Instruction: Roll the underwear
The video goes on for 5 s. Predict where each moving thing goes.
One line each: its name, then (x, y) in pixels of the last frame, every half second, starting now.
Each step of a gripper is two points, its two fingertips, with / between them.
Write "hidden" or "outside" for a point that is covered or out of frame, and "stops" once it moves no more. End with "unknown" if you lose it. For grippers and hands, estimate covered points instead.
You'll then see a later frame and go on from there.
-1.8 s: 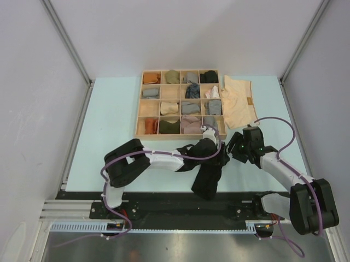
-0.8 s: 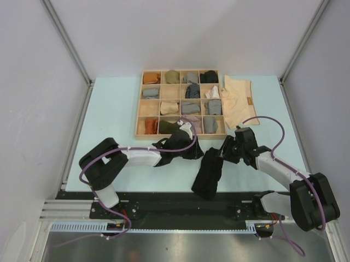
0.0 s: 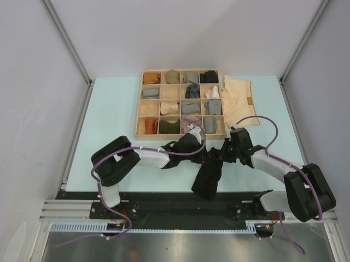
black underwear: (209, 174) (209, 174) (209, 174) (210, 174) (210, 172) (209, 170) (204, 167) (199, 163) (194, 160) (192, 161) (190, 164)
robot's left gripper: (208, 158)/(211, 159) (208, 158)/(211, 159) (208, 162)/(211, 163) (201, 170)/(207, 171) (196, 177)/(203, 178) (198, 177)/(198, 177) (184, 162)/(184, 162) (182, 160)/(182, 160) (179, 156)/(179, 156) (170, 141)/(181, 146) (174, 162)/(187, 164)
robot's right gripper: (216, 157)/(216, 157) (221, 155)/(221, 155) (223, 156)/(223, 156) (223, 155)/(223, 155) (223, 155)/(223, 155) (218, 149)/(228, 152) (212, 142)/(225, 143) (207, 149)/(219, 150) (212, 153)/(218, 153) (214, 154)/(214, 154) (209, 163)/(214, 163)

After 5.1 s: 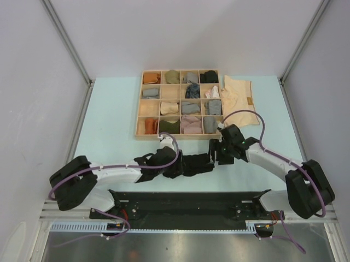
robot's left gripper: (173, 166)/(185, 166) (172, 167)/(184, 168) (172, 160)/(184, 163) (179, 145)/(190, 151) (166, 149)/(179, 151) (168, 156)/(181, 155) (185, 148)/(196, 151) (164, 138)/(179, 140) (147, 149)/(163, 150) (146, 150)/(162, 150) (148, 152)/(163, 153)
robot's right gripper: (207, 162)/(218, 163) (198, 153)/(209, 148) (195, 154)/(205, 151) (196, 166)/(207, 165) (188, 175)/(200, 174) (182, 179)/(195, 177) (183, 179)/(196, 177) (183, 192)/(193, 180) (178, 190)/(187, 175) (180, 191)/(186, 180) (181, 185)/(182, 183)

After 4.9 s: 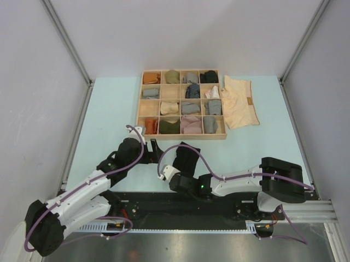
black underwear: (185, 163) (185, 163) (185, 164) (185, 164) (185, 163) (186, 161) (186, 159) stops
robot's left gripper: (147, 152)/(163, 152) (152, 155)/(166, 157) (168, 161)/(178, 168) (177, 167)/(184, 175) (181, 171)/(182, 172) (181, 169)/(181, 169) (183, 164)/(183, 164) (184, 163)/(184, 163) (184, 162)/(184, 162) (173, 152)/(182, 154) (174, 160)/(182, 161)
robot's right gripper: (182, 185)/(182, 183) (181, 183)/(182, 182) (182, 179)/(183, 178) (184, 175)/(184, 174) (184, 174)/(185, 174) (186, 163)/(192, 161) (182, 169)/(189, 161) (183, 173)/(186, 168) (185, 166)/(188, 163) (184, 163)/(187, 161) (184, 163)/(187, 161)

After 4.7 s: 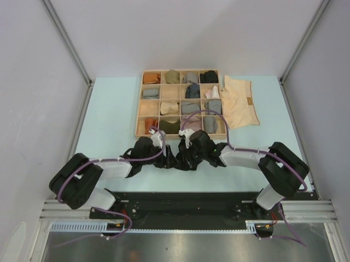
robot's left gripper: (171, 162)/(179, 163) (179, 160)/(179, 160) (182, 157)/(182, 157) (181, 158)/(181, 158) (180, 157)/(180, 157) (160, 156)/(171, 157) (162, 158)/(172, 162) (172, 161)/(180, 167) (176, 165)/(180, 168) (181, 160)/(181, 160) (181, 158)/(181, 158)
robot's right gripper: (184, 163)/(187, 161) (183, 163)/(187, 160) (183, 168)/(193, 158) (185, 171)/(193, 159) (189, 161)/(189, 161) (182, 172)/(182, 172) (182, 173)/(182, 173) (183, 171)/(183, 171) (184, 170)/(184, 170) (187, 162)/(194, 160) (182, 164)/(190, 155)

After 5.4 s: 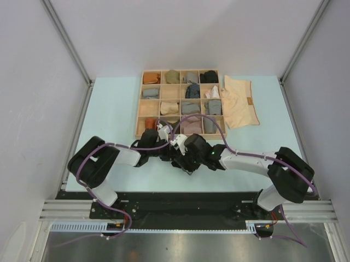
black underwear: (184, 159) (183, 158) (183, 158) (182, 159) (183, 160) (184, 160) (183, 160) (182, 160) (177, 147) (170, 129) (164, 110)
robot's left gripper: (182, 158)/(182, 158) (175, 157)/(182, 157) (166, 160)/(175, 160) (173, 159)/(175, 158) (178, 156)/(179, 157) (179, 156)/(180, 157) (175, 153)/(183, 156) (167, 156)/(178, 155) (173, 161)/(180, 160) (179, 158)/(179, 158) (160, 108)/(160, 108)
robot's right gripper: (183, 169)/(190, 159) (185, 166)/(191, 159) (184, 164)/(188, 160) (175, 168)/(182, 163) (183, 157)/(193, 153) (185, 162)/(194, 160) (188, 163)/(188, 163) (187, 163)/(187, 163) (183, 164)/(183, 164) (184, 162)/(185, 163) (194, 145)/(205, 145)

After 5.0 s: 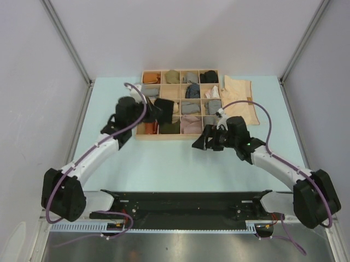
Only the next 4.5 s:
black underwear: (164, 111) (167, 96) (162, 102) (158, 104) (156, 106) (152, 107) (151, 107) (151, 107) (151, 107) hidden
robot's left gripper: (162, 112)/(162, 112) (165, 97)/(165, 97) (162, 102)/(162, 102) (155, 105)/(155, 105) (152, 106)/(152, 106) (150, 108)/(150, 108) (146, 110)/(150, 110) (137, 107)/(151, 105) (145, 106)/(161, 106) (154, 122)/(170, 122)
robot's right gripper: (193, 146)/(204, 146) (197, 146)/(208, 147) (197, 147)/(208, 148) (197, 147)/(208, 148) (197, 147)/(208, 147) (198, 147)/(209, 147) (199, 147)/(210, 147) (206, 143)/(218, 144) (227, 122)/(239, 128) (227, 117)/(237, 122)

